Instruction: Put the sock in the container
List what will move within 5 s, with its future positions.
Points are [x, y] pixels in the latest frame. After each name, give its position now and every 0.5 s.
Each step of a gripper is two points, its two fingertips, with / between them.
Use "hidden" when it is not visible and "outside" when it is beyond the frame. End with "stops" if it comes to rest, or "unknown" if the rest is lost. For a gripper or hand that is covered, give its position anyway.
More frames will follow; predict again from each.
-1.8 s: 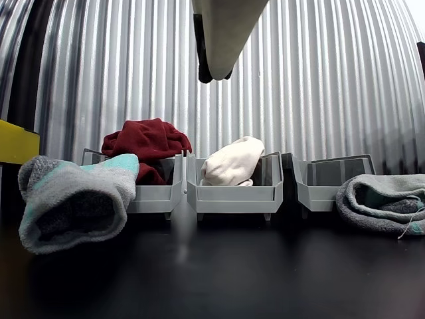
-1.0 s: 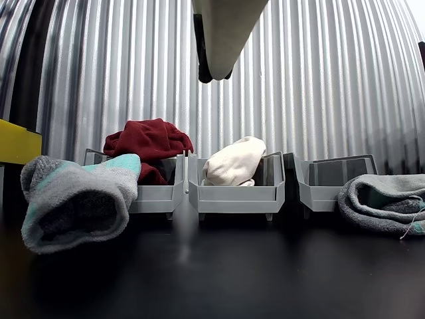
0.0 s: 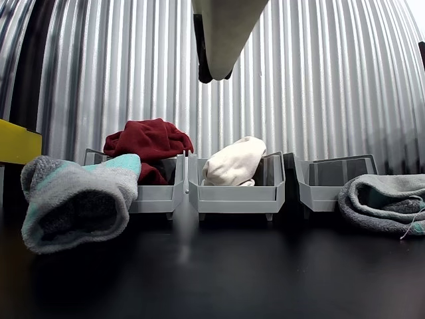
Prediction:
grey and teal sock: [79, 201] [79, 201] [114, 199] [132, 199] [158, 198] [190, 198] [206, 197] [216, 197] [221, 197] [222, 197] [216, 197]
white robot gripper: [220, 78]/[207, 81] [222, 106]/[207, 109] [222, 73]/[206, 76] [220, 74]/[208, 76] [218, 82]/[210, 83] [217, 102]/[211, 103] [216, 123]/[211, 124] [216, 135]/[211, 136] [216, 142]/[211, 143] [216, 142]/[209, 143] [216, 143]/[204, 139]

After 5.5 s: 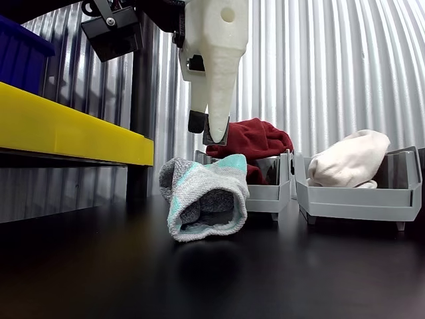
grey and teal sock: [205, 197] [203, 198] [205, 201] [207, 201] [210, 198] [213, 194] [215, 181] [215, 152] [215, 124] [214, 106] [214, 109]
white robot gripper: [215, 144]/[195, 132] [216, 168]/[194, 154] [216, 196]/[192, 178] [216, 199]/[192, 180] [218, 191]/[199, 177] [219, 183]/[208, 176] [220, 168]/[213, 165] [219, 141]/[213, 139] [219, 115]/[213, 113] [216, 102]/[211, 101] [214, 109]/[211, 108]

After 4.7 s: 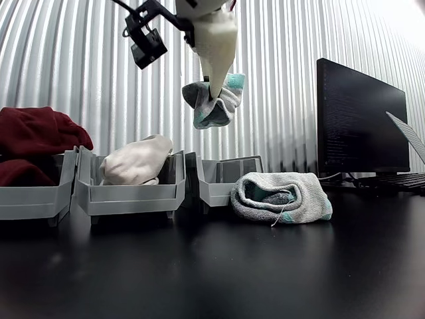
grey and teal sock: [214, 101] [214, 122] [214, 150] [213, 154] [216, 172] [253, 171] [311, 172] [322, 173] [319, 172] [322, 173] [324, 173]
white robot gripper: [214, 100]/[211, 100] [214, 122]/[211, 121] [214, 149]/[210, 146] [213, 150]/[204, 133] [212, 148]/[200, 120] [213, 111]/[205, 98] [216, 72]/[210, 72] outside outside outside outside

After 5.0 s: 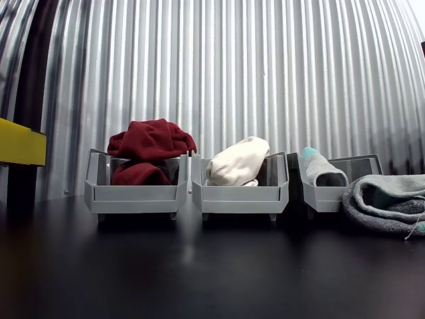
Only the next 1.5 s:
white robot gripper: outside outside [221, 72]/[207, 75] [222, 108]/[207, 112]

